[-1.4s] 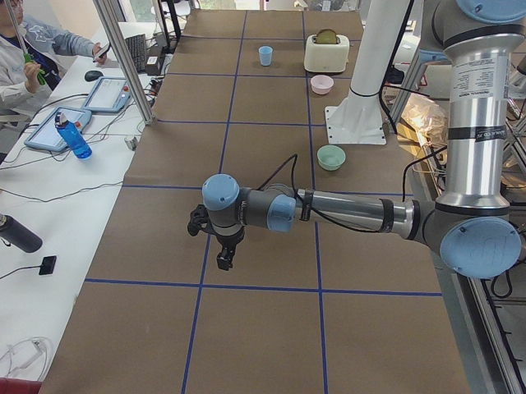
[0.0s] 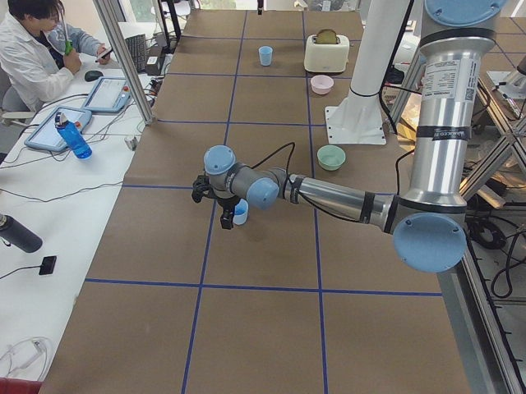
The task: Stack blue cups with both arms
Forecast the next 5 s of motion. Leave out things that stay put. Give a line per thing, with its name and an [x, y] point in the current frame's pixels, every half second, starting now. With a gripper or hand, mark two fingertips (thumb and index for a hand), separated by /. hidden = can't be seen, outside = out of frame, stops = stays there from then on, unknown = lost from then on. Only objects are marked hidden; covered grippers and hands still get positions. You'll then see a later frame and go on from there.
light blue cup: [240, 212] [240, 212] [240, 212] [240, 211] [240, 209] [241, 208] [241, 187] [243, 153] [246, 127] [254, 120] [262, 112]
robot's left gripper: [231, 227]/[236, 204] [235, 221]/[240, 200] [236, 222]/[241, 202] [236, 220]/[239, 205] [235, 221]/[238, 206] [237, 219]/[240, 208] [238, 205]/[238, 205] [234, 159]/[234, 159] [248, 131]/[248, 130] [257, 123]/[257, 122] [265, 116]/[265, 116]
robot's right gripper: [260, 15]/[259, 10] [258, 21]/[256, 17] [264, 34]/[261, 29] [267, 38]/[263, 33] [268, 41]/[264, 35] [268, 41]/[264, 35] [268, 42]/[264, 36] [267, 45]/[263, 39] [267, 46]/[263, 41] [266, 46]/[262, 41] [261, 47]/[257, 42]

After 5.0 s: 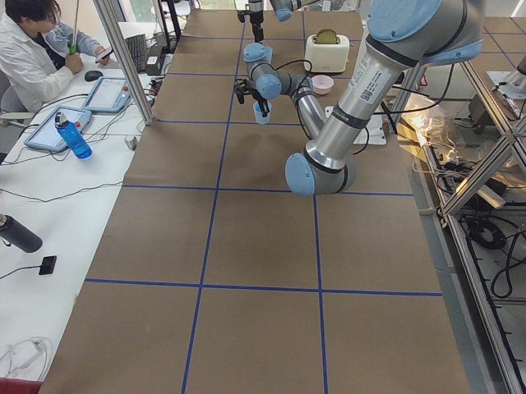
light blue cup: [265, 56] [265, 56] [265, 56] [265, 56] [265, 55] [263, 54] [259, 52] [254, 49] [249, 47] [247, 48] [250, 57]
robot's left gripper: [265, 116]/[265, 116] [268, 116]/[268, 115] [269, 113]/[268, 113] [268, 114]/[268, 113] [268, 114]/[268, 114] [268, 114]/[268, 113] [266, 115]/[266, 114] [264, 117]/[264, 116] [262, 118]/[262, 117] [258, 118]/[257, 111] [248, 123]/[247, 107]
robot's right gripper: [261, 47]/[257, 42] [261, 48]/[257, 44] [262, 49]/[259, 45] [265, 51]/[261, 46] [264, 52]/[262, 49] [262, 51]/[262, 51] [258, 47]/[258, 47] [251, 43]/[251, 43] [247, 41]/[247, 41] [247, 43]/[247, 43] [250, 52]/[250, 52]

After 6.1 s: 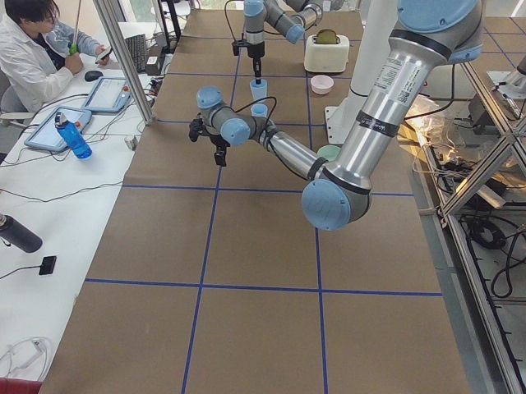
light blue cup: [259, 90] [262, 94] [261, 97] [260, 100] [260, 105] [260, 111] stops
robot's left gripper: [224, 165]/[228, 147] [224, 167]/[228, 149] [224, 167]/[228, 150] [224, 168]/[228, 150] [224, 168]/[228, 150] [224, 168]/[228, 150] [223, 167]/[227, 150] [210, 172]/[218, 154] [197, 191]/[209, 172] [186, 233]/[201, 210] [198, 277]/[210, 249]
robot's right gripper: [258, 84]/[258, 83] [262, 88]/[262, 88] [260, 93]/[260, 92] [259, 95]/[259, 94] [259, 95]/[259, 94] [259, 97]/[259, 92] [258, 94]/[257, 85] [238, 65]/[240, 57] [228, 41]/[232, 34] [236, 14]/[240, 7] [254, 5]/outside

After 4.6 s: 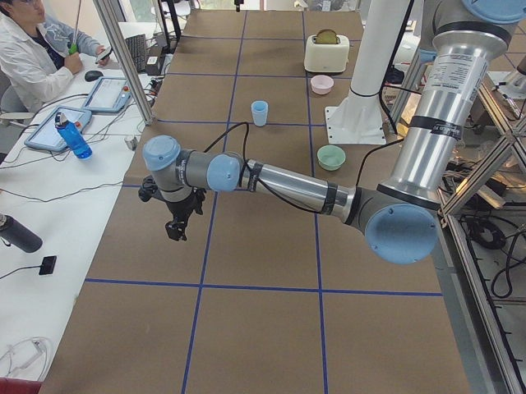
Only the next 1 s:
hand on the left: [74, 54]/[80, 57] [72, 48]/[79, 48] [71, 42]/[77, 39]
robot's left gripper: [184, 240]/[199, 216] [202, 281]/[214, 253] [213, 290]/[223, 261]
robot's right gripper: [239, 11]/[243, 4] [255, 5]/outside [258, 4]/outside

